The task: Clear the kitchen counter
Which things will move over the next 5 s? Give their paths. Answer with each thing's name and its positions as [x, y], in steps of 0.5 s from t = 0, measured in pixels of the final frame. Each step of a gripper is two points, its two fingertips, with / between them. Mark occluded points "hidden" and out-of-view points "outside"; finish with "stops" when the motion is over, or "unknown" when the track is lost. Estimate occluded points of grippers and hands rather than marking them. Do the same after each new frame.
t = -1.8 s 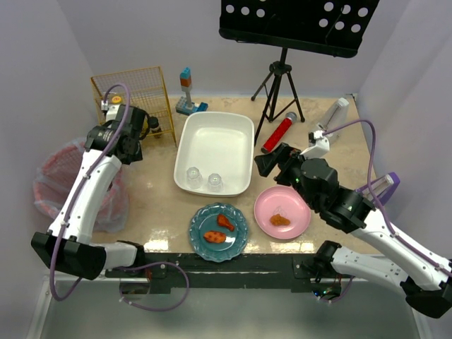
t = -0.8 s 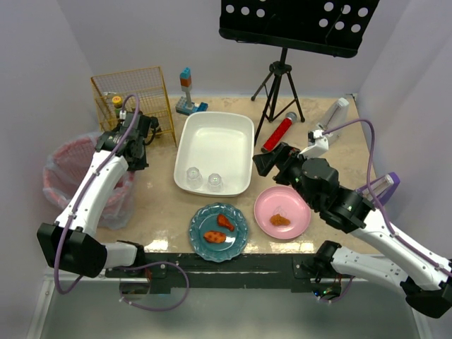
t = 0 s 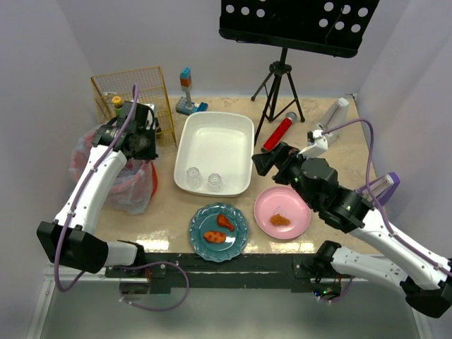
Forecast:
robot's left gripper: [152, 157]/[155, 157] [147, 156]/[162, 156] [138, 136]/[161, 136] [191, 133]/[212, 139] [226, 149]/[244, 157] [257, 175]/[269, 183] [263, 188]/[273, 197] [265, 182]/[277, 192] [262, 183]/[274, 192] [267, 191]/[270, 194] [271, 196]/[271, 196]
robot's right gripper: [253, 156]/[275, 161] [253, 156]/[274, 161] [251, 160]/[273, 165] [252, 184]/[274, 191] [265, 197]/[285, 208] [281, 161]/[296, 175] [286, 159]/[301, 171] [288, 160]/[303, 172] [286, 162]/[302, 173] stops

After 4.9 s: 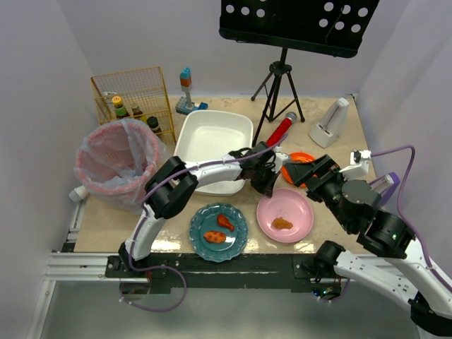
pink plate: [285, 215] [282, 204] [267, 184] [256, 176] [248, 177] [245, 177] [244, 177] [244, 177] [240, 172] [230, 173] [211, 170]
breaded fried chicken piece: [282, 224] [279, 213] [265, 194] [255, 186] [250, 194] [248, 199] [245, 199] [244, 200] [238, 196] [228, 196] [212, 193]
robot's left gripper: [271, 196]/[271, 196] [267, 187]/[267, 187] [253, 162]/[253, 162] [238, 158]/[238, 158] [230, 156]/[230, 156] [227, 155]/[227, 155] [227, 155]/[227, 155] [227, 153]/[227, 153] [215, 138]/[228, 145] [195, 112]/[216, 119] [177, 90]/[202, 95]
robot's right gripper: [285, 163]/[301, 174] [286, 163]/[302, 175] [283, 165]/[301, 177] [272, 166]/[292, 177] [270, 169]/[291, 179] [261, 171]/[281, 180] [256, 174]/[265, 176] [259, 175]/[262, 176] [257, 174]/[259, 175] [248, 170]/[250, 172] [231, 168]/[233, 169]

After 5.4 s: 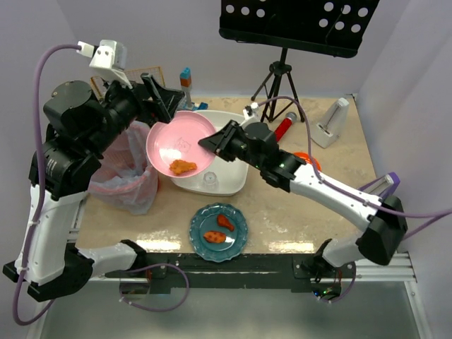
pink plate: [182, 144] [135, 141] [120, 132] [129, 123] [126, 134] [134, 129] [162, 118] [202, 106] [212, 126] [214, 136] [214, 140]
breaded fried chicken piece: [182, 167] [137, 161] [121, 153] [131, 146] [130, 160] hidden hidden hidden hidden hidden hidden
robot's left gripper: [156, 86]/[182, 91] [149, 89]/[176, 93] [146, 94]/[172, 98] [150, 97]/[175, 103] [151, 96]/[177, 103] [151, 95]/[177, 102] [154, 96]/[179, 103] [153, 102]/[178, 109] [153, 104]/[178, 111] [159, 105]/[183, 112] [159, 106]/[183, 114]
robot's right gripper: [200, 142]/[203, 144] [154, 135]/[157, 137] [136, 125]/[140, 126] [138, 117]/[142, 116] [132, 129]/[137, 127] [138, 123]/[143, 121] [209, 80]/[213, 81] [218, 110]/[221, 111] [226, 128]/[229, 130] [228, 141]/[230, 143] [220, 135]/[232, 144]

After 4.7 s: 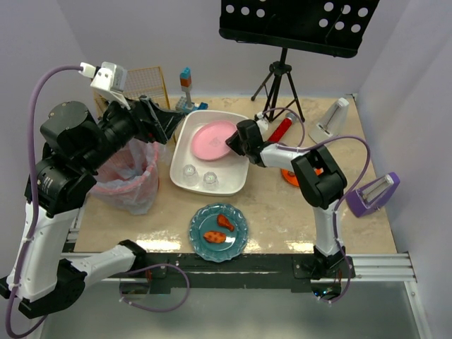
robot's left gripper: [159, 105]/[183, 112] [159, 107]/[183, 115] [160, 110]/[184, 117] [163, 112]/[190, 120] [177, 117]/[202, 123] [184, 118]/[208, 124] [187, 120]/[210, 126] [187, 120]/[210, 126] [186, 119]/[210, 126] stops
robot's right gripper: [226, 141]/[230, 144] [220, 134]/[233, 144] [230, 130]/[246, 139] [251, 129]/[270, 136] [254, 183]/[270, 184] [247, 213]/[258, 213] [242, 219]/[249, 218] [232, 222]/[236, 223] [233, 221]/[233, 221] [245, 218]/[245, 218] [244, 218]/[244, 218]

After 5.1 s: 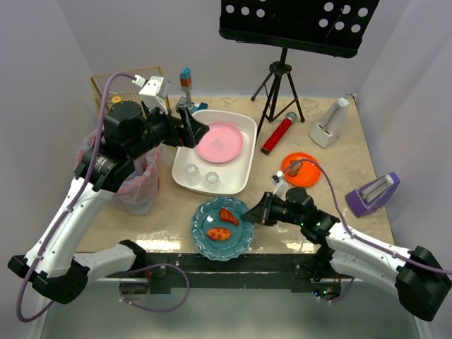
teal scalloped plate: [222, 229] [208, 198] [189, 160] [168, 130] [146, 128] [133, 132] [132, 132] [129, 138] [127, 125] [143, 118] [208, 115]
reddish-brown chicken drumstick: [228, 217] [215, 187] [199, 150] [179, 122] [163, 121] hidden hidden [125, 157] hidden hidden hidden
orange chicken wing: [219, 234] [203, 204] [184, 166] [162, 135] [140, 134] [128, 139] [124, 152] [120, 167] hidden [129, 180] [129, 180]
robot's left gripper: [183, 122]/[207, 127] [177, 123]/[202, 128] [158, 105]/[186, 108] [141, 97]/[169, 97] [136, 100]/[164, 100] [128, 104]/[157, 103] [127, 109]/[155, 108] [124, 109]/[152, 108] [124, 110]/[152, 109] [132, 105]/[159, 109] [139, 106]/[166, 112]
robot's right gripper: [242, 217]/[243, 217] [231, 193]/[231, 193] [214, 156]/[215, 156] [197, 124]/[197, 124] [164, 126]/[165, 127] [155, 125]/[155, 125] [149, 122]/[149, 121] [144, 127]/[145, 127] [142, 122]/[143, 122] [171, 100]/[172, 101] [230, 116]/[230, 116]

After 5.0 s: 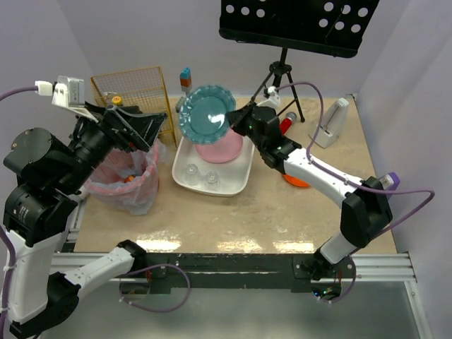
teal scalloped plate: [207, 114] [216, 127] [215, 140] [214, 141] [215, 141] stops
robot's left gripper: [139, 106]/[165, 111] [142, 108]/[168, 114] [141, 108]/[168, 114] [140, 107]/[168, 112] [143, 108]/[170, 113] [145, 109]/[173, 114] [145, 110]/[172, 115] [156, 115]/[182, 121] [165, 117]/[190, 123] [167, 118]/[192, 124] [169, 117]/[194, 124]
robot's right gripper: [228, 114]/[229, 114] [236, 127]/[236, 128] [233, 140]/[233, 141] [230, 137]/[234, 142] [230, 136]/[238, 142] [238, 133]/[247, 139] [247, 128]/[256, 134] [284, 152]/[293, 160] [301, 166]/[309, 175] [310, 171]/[317, 181] [309, 177]/[315, 186]

